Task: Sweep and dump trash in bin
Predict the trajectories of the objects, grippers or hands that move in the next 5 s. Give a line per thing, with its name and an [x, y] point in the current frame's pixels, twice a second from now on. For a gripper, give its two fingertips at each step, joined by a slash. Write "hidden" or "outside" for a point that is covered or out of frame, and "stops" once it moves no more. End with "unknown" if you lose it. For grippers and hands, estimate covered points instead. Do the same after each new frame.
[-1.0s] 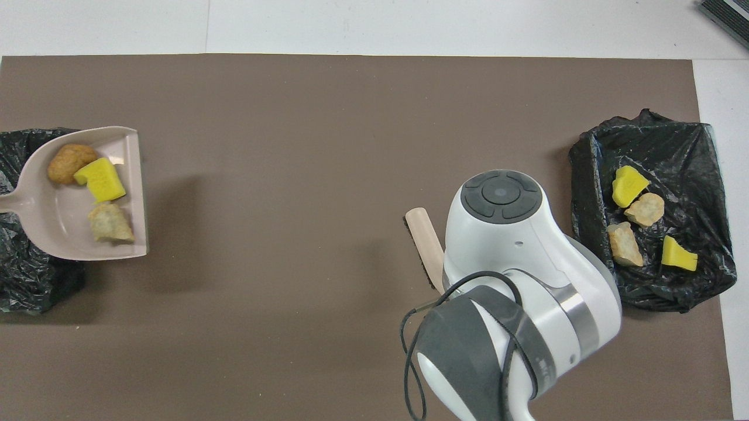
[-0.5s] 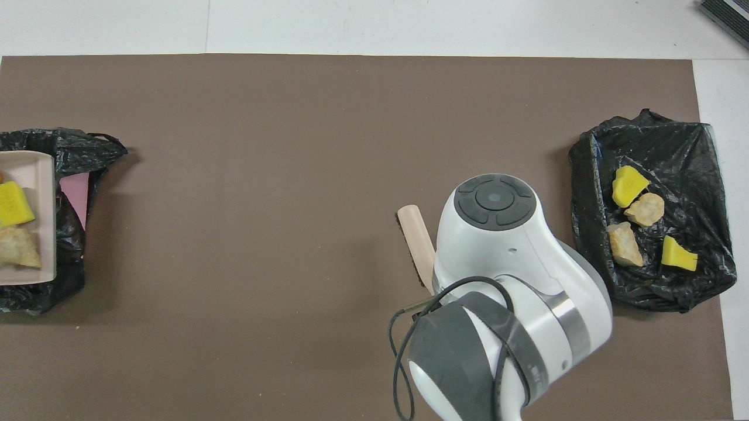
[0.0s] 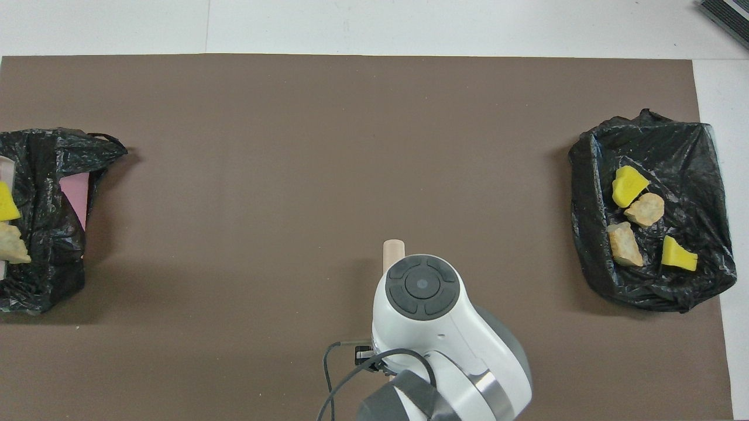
pale pink dustpan: [0, 218] hidden [1, 207] [34, 194] [101, 189] [173, 180] [251, 178] [337, 182] [359, 195] stops
beige hand brush: [396, 308] [384, 347] [370, 366] [367, 372] stops
yellow sponge piece: [4, 202] [32, 207] [33, 207] hidden hidden hidden hidden [33, 207] [33, 207] [33, 207] hidden
robot's left gripper: outside outside outside outside [78, 228]/[65, 215] [183, 224]/[167, 215] [289, 221]/[274, 216] [356, 237]/[342, 236] [358, 228]/[326, 227] [310, 191]/[264, 194] [222, 164]/[172, 164]
robot's right gripper: [405, 367]/[390, 368] [393, 414]/[379, 415] outside outside outside [382, 413]/[352, 412] [458, 332]/[417, 325] [564, 270]/[508, 260] [655, 240]/[588, 230] [698, 228]/[626, 223] [701, 224]/[629, 218]

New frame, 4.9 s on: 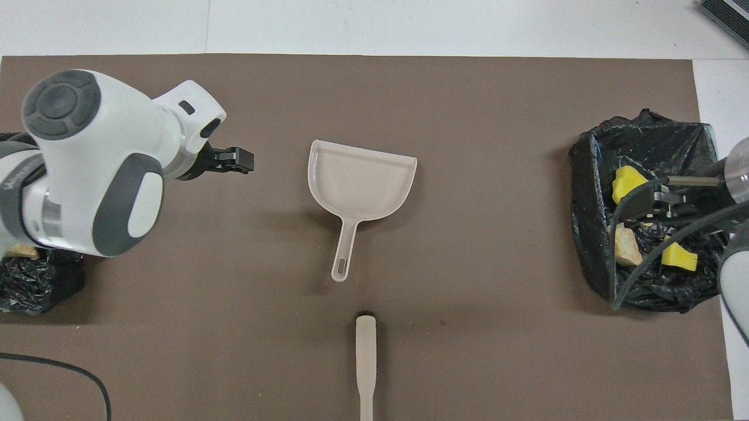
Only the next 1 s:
robot's left gripper: [236, 165]/[186, 166] [135, 169]/[80, 167] [98, 196]/[37, 192]

